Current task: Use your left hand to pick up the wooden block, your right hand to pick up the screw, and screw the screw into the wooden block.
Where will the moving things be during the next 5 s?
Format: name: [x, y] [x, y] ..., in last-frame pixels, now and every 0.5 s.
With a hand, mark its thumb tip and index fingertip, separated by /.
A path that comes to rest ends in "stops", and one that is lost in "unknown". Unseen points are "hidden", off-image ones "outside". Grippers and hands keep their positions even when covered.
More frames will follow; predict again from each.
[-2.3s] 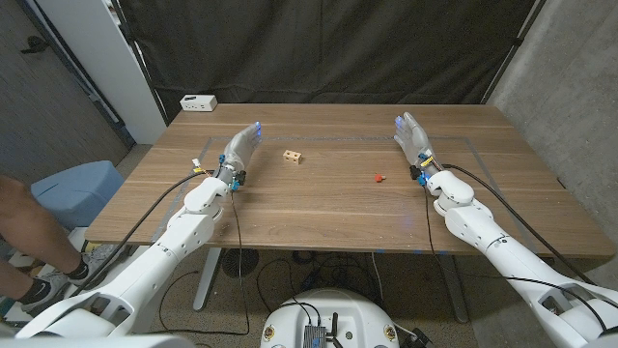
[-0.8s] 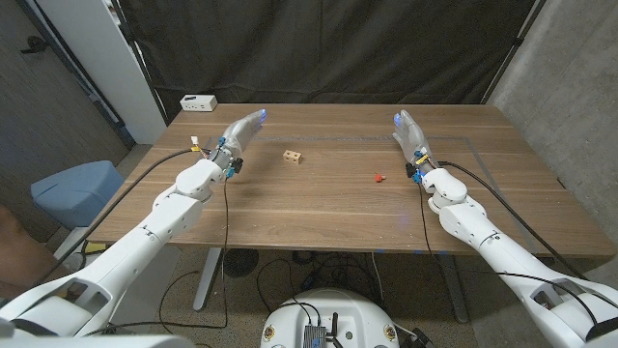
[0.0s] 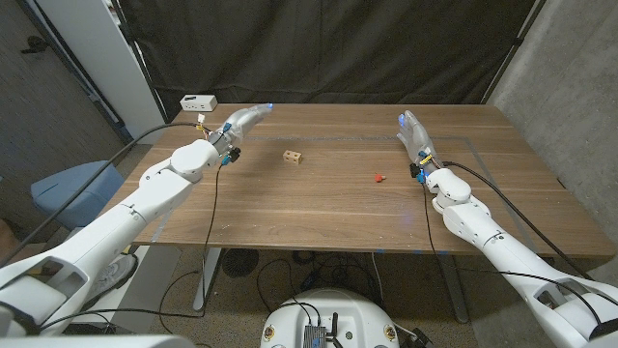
left robot hand: [263, 120]/[270, 105] [269, 121]/[276, 108] [276, 123]/[281, 110] [282, 125]/[287, 112] [286, 138]/[294, 117] [286, 143]/[294, 123] [282, 147]/[294, 126] [283, 147]/[296, 129] [284, 149]/[299, 133] [285, 154]/[301, 137] [286, 158]/[302, 140]

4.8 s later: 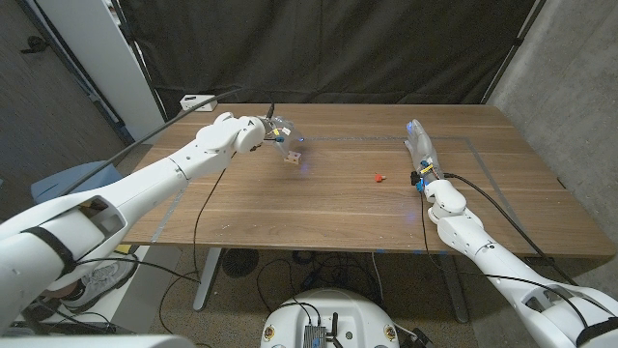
left robot hand: [286, 157]/[302, 139] [286, 160]/[302, 142] [286, 161]/[300, 145] [287, 163]/[299, 149] [288, 165]/[300, 151] [289, 166]/[300, 151] [289, 166]/[300, 151] stops

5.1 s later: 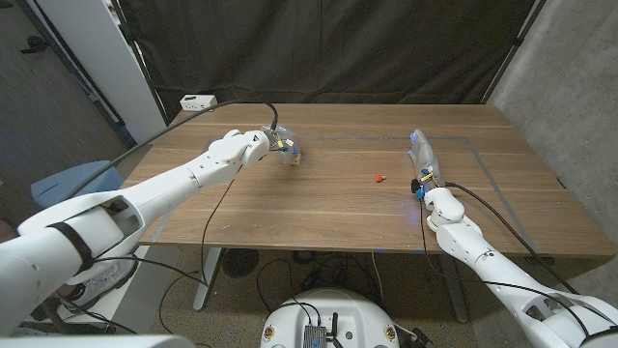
wooden block with holes: [293, 158] [293, 158] [294, 155] [297, 151] [300, 145] [306, 138] [314, 131] [322, 126] [327, 122] [328, 120] [328, 117]
left robot hand: [289, 162]/[295, 153] [289, 162]/[295, 153] [291, 160]/[296, 149] [294, 156]/[298, 145] [297, 150]/[300, 139] [304, 144]/[306, 132] [313, 138]/[312, 126] [320, 132]/[319, 122] [325, 128]/[323, 119] [327, 127]/[323, 117] [329, 126]/[322, 115]
right robot hand: [408, 152]/[413, 136] [409, 152]/[413, 136] [409, 150]/[413, 136] [408, 149]/[412, 134] [408, 147]/[411, 132] [408, 145]/[411, 130] [411, 143]/[411, 128] [414, 138]/[409, 124] [413, 134]/[404, 121] [403, 132]/[399, 120] [389, 130]/[395, 120]

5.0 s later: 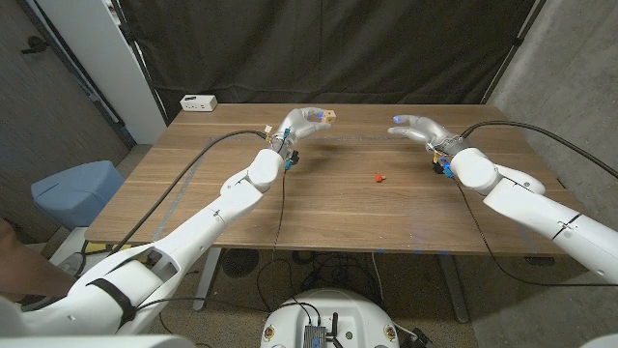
wooden block with holes: [328, 117] [327, 117] [326, 118] [327, 121] [328, 124] [328, 126] [327, 129] stops
left robot hand: [329, 126]/[322, 115] [329, 126]/[320, 115] [328, 127]/[320, 116] [329, 129]/[321, 119] [330, 132]/[322, 122] [330, 135]/[321, 125] [330, 137]/[321, 128] stops
right robot hand: [389, 130]/[395, 120] [386, 136]/[390, 121] [386, 141]/[387, 125] [387, 150]/[385, 132] [387, 158]/[383, 138] [387, 165]/[381, 145] [386, 171]/[378, 151] [384, 177]/[377, 157] [384, 179]/[375, 159] [384, 181]/[375, 162] [384, 182]/[375, 165]

